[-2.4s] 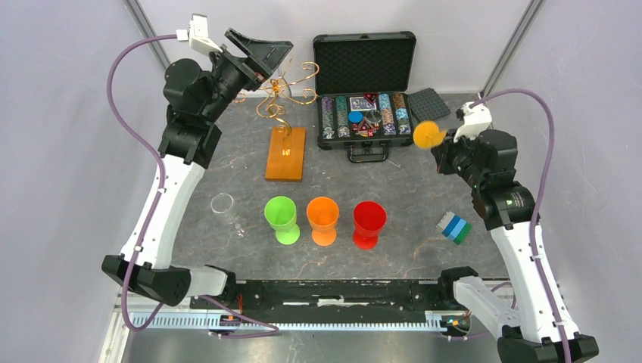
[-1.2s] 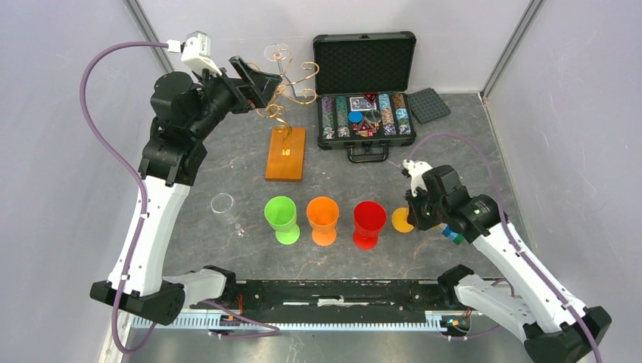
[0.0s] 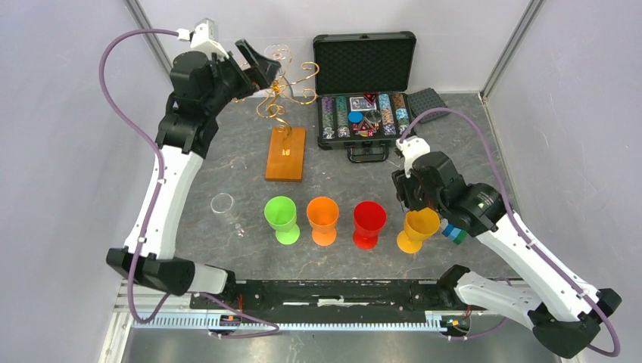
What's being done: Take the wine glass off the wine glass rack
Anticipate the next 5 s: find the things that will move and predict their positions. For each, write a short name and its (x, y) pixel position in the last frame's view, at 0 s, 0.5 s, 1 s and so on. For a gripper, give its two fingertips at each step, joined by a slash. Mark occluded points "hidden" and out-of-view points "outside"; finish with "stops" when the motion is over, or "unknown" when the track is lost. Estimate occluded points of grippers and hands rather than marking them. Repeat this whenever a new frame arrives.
robot's left gripper: (252, 73)/(277, 63) (250, 53)/(259, 40) (257, 52)/(262, 42) (262, 56)/(267, 47) (264, 60)/(270, 50) (270, 58)/(272, 54) (270, 55)/(271, 54) (269, 52)/(269, 52) (273, 49)/(273, 49) (274, 49)/(274, 49) (275, 41)/(275, 41)
robot's right gripper: (399, 195)/(413, 189) (397, 180)/(412, 175) (402, 181)/(417, 177) (405, 182)/(421, 178) stops

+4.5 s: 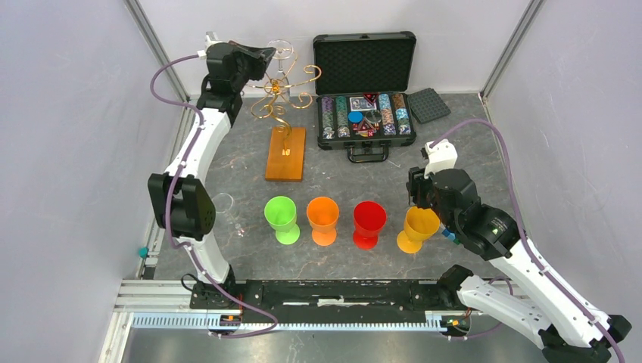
clear wine glass: (282, 73) (284, 70) (288, 74) (285, 72) (266, 67) (237, 63) (208, 69) (214, 92) (238, 115) (257, 128) (264, 131)
robot's left gripper: (273, 49)/(273, 49) (276, 42)/(276, 42) (283, 48)/(283, 48) (278, 44)/(278, 44) (258, 40)/(258, 40) (228, 33)/(228, 33) (197, 40)/(197, 40) (188, 73)/(188, 73) (230, 104)/(230, 104) (253, 120)/(253, 120) (255, 121)/(255, 121)
robot's right gripper: (408, 183)/(425, 179) (409, 183)/(425, 179) (408, 182)/(425, 178) (408, 181)/(425, 178) (408, 181)/(425, 178) (403, 180)/(424, 176) (383, 175)/(404, 168) (353, 176)/(370, 162) (306, 179)/(317, 148) (269, 154)/(285, 120) (253, 136)/(261, 120)

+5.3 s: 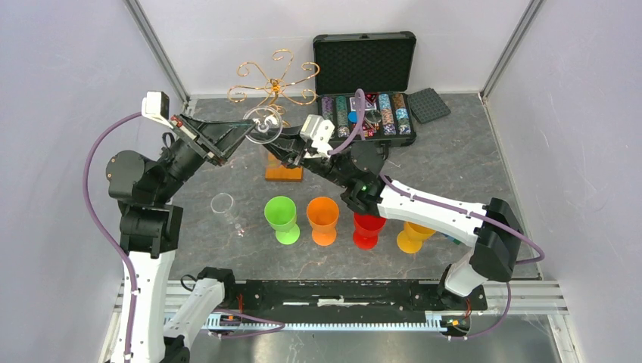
clear wine glass: (263, 129) (307, 127) (353, 124) (364, 124) (366, 125) (367, 127) (366, 130) (364, 132) (363, 132) (365, 130) (367, 127)
robot's left gripper: (254, 120)/(254, 120) (253, 127)/(252, 118) (268, 131)/(270, 122) (306, 135)/(304, 130) (318, 137)/(312, 133) (322, 137)/(319, 134) (326, 139)/(325, 138) (325, 134)/(325, 133) stops
robot's right gripper: (254, 127)/(254, 127) (301, 110)/(301, 110) (377, 100)/(377, 100) (379, 102)/(379, 102) (383, 102)/(383, 102) (386, 103)/(386, 103) (385, 104)/(385, 104) (377, 115)/(382, 113) (380, 118)/(386, 115) (385, 113)/(388, 113) (387, 107)/(387, 107)

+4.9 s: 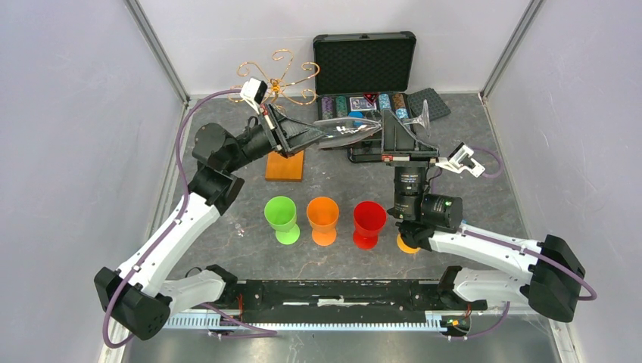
clear wine glass: (367, 127) (365, 128) (362, 126) (343, 128) (290, 155) (272, 176) (262, 195) (252, 214) stops
robot's left gripper: (329, 131)/(329, 131) (330, 133)/(330, 133) (330, 128)/(330, 128) (323, 125)/(323, 125) (285, 156)/(285, 156) (259, 182)/(259, 182) (256, 204)/(256, 204) (257, 211)/(257, 211) (240, 192)/(267, 195) (209, 157)/(244, 155) (170, 165)/(207, 159)
robot's right gripper: (388, 108)/(388, 108) (386, 107)/(386, 107) (383, 110)/(386, 110) (379, 143)/(379, 141) (385, 159)/(387, 155) (391, 163)/(396, 162) (390, 163)/(396, 163) (389, 164)/(396, 164) (389, 166)/(397, 166) (414, 144)/(447, 142) (475, 155)/(516, 160)

